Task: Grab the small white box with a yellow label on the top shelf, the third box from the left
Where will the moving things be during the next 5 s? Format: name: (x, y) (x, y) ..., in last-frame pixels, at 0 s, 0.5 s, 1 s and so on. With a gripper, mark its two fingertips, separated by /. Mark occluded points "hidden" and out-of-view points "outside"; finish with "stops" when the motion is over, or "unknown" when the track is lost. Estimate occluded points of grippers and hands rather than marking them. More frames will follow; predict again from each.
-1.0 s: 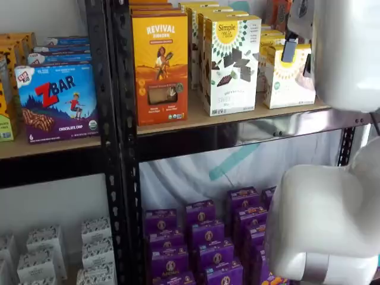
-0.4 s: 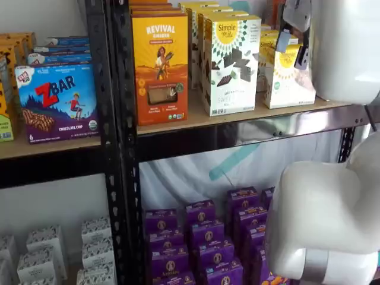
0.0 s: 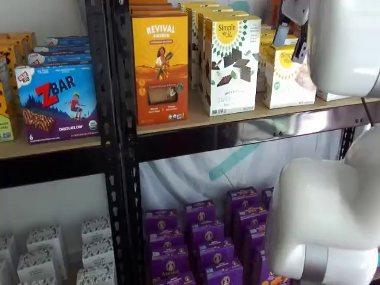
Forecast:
robot gripper: (278, 46)/(297, 62) (279, 45)/(299, 61) (279, 40)/(297, 56) (278, 33)/(294, 50) (280, 33)/(295, 50) (280, 33)/(296, 50) (281, 33)/(297, 50) (280, 33)/(296, 51) (280, 33)/(295, 51) (279, 37)/(294, 55) (278, 42)/(294, 61)

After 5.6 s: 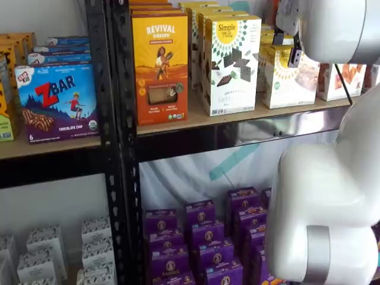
small white box with yellow label: (290, 77) (290, 77) (290, 77) (290, 77) (290, 77) (290, 77) (290, 76) (291, 76) (294, 74) (299, 76) (302, 82)
robot gripper: (277, 48)/(293, 67) (276, 49)/(292, 69) (276, 51)/(292, 70) (277, 52)/(291, 71) (278, 55)/(290, 71) (279, 57)/(288, 70) (279, 58)/(287, 69) (280, 57)/(287, 68) (282, 54)/(289, 65) (286, 56)/(293, 66) (290, 61)/(297, 72)

